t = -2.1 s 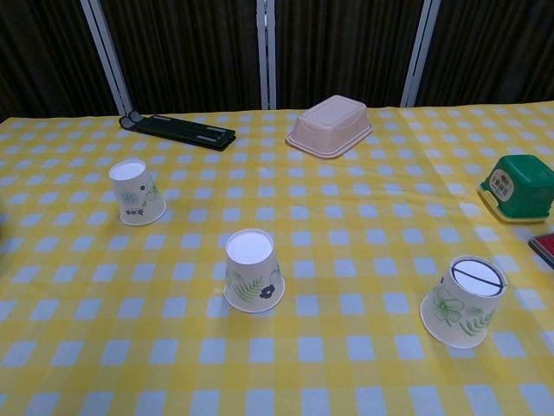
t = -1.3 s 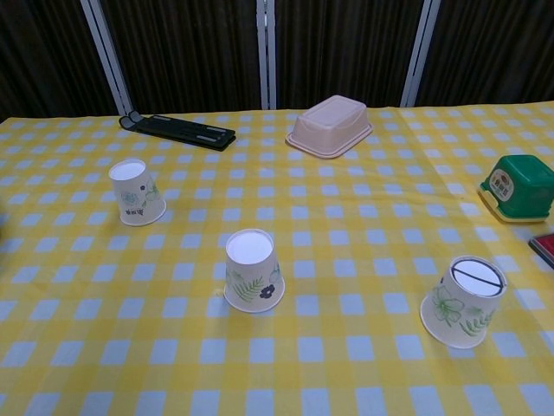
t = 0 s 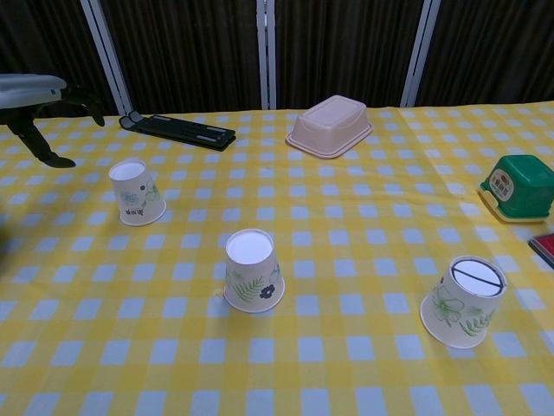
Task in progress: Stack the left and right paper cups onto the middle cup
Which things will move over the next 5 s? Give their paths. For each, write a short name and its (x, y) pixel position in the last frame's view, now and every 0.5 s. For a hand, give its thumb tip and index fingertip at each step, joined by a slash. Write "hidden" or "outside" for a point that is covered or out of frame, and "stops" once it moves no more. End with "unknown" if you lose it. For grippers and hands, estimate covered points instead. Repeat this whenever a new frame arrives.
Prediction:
white floral paper cup: (138, 193) (138, 193) (142, 191) (142, 191) (160, 158) (204, 179) (226, 218) (245, 249) (253, 261) stops
left robot hand: (74, 165)/(102, 125) (103, 179)/(127, 146) (119, 179)/(140, 155) (120, 182)/(139, 158) (132, 150)/(155, 120) (164, 166)/(202, 132) (182, 207)/(231, 160) (167, 226)/(230, 142) (121, 206)/(179, 95) outside outside

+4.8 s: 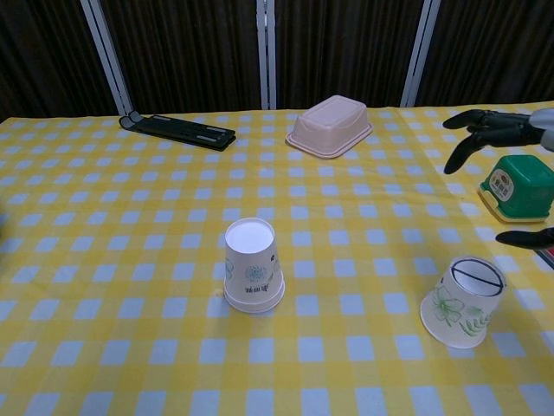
floral paper cup with black line: (462, 302) (462, 302) (462, 302) (464, 299) (472, 289) (395, 203) (316, 176) (270, 210) (263, 214) (252, 218) (252, 257)
right robot hand: (497, 237)/(447, 172) (468, 277)/(419, 220) (480, 304)/(427, 244) (486, 303)/(444, 256) (495, 293)/(465, 251) (421, 207)/(392, 158) (341, 181)/(313, 127) (289, 219)/(263, 166) (277, 224)/(256, 173) (265, 225)/(244, 177) (275, 219)/(241, 154)

